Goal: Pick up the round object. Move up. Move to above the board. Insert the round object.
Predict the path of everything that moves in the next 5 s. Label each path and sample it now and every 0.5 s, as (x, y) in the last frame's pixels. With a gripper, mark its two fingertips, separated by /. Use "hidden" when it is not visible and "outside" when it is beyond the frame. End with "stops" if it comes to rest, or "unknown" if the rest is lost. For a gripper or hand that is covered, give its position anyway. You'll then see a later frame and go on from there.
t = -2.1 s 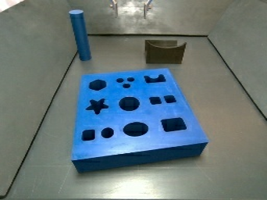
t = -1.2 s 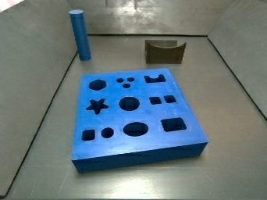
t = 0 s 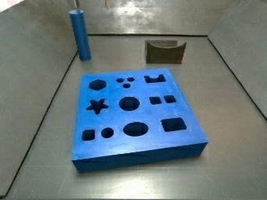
gripper: (107, 8)/(80, 8) (98, 6)/(70, 5) (91, 13)/(63, 13) (90, 22)/(64, 22) (85, 28)/(73, 28) (84, 29)/(72, 29) (84, 29)/(72, 29) (88, 29)/(76, 29) stops

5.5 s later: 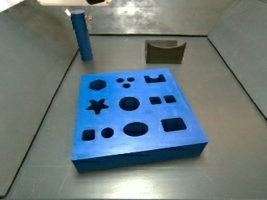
blue cylinder peg: (82, 36) (83, 36) (80, 26) (76, 14) (74, 7) stops
gripper: (88, 29)/(77, 29) (89, 29)/(78, 29) (86, 17)/(73, 19) outside outside stops

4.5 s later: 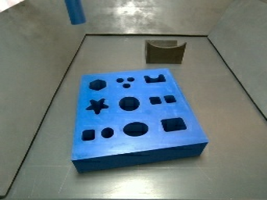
blue cylinder peg: (73, 5) (73, 5) (78, 5) (93, 5) (119, 6) (129, 16) (129, 32) (130, 49) (129, 58) (128, 63) (128, 68)
gripper: outside outside outside outside outside outside (163, 22)/(139, 20) (148, 46)/(125, 44) (144, 60)/(122, 60) (142, 62)/(121, 62) (141, 60)/(120, 60)

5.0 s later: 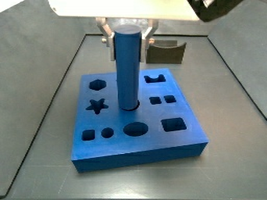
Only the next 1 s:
blue cylinder peg: (128, 68) (129, 79) (129, 89)
gripper: (141, 60)/(120, 60) (141, 75)/(121, 73) (140, 84)/(121, 84)

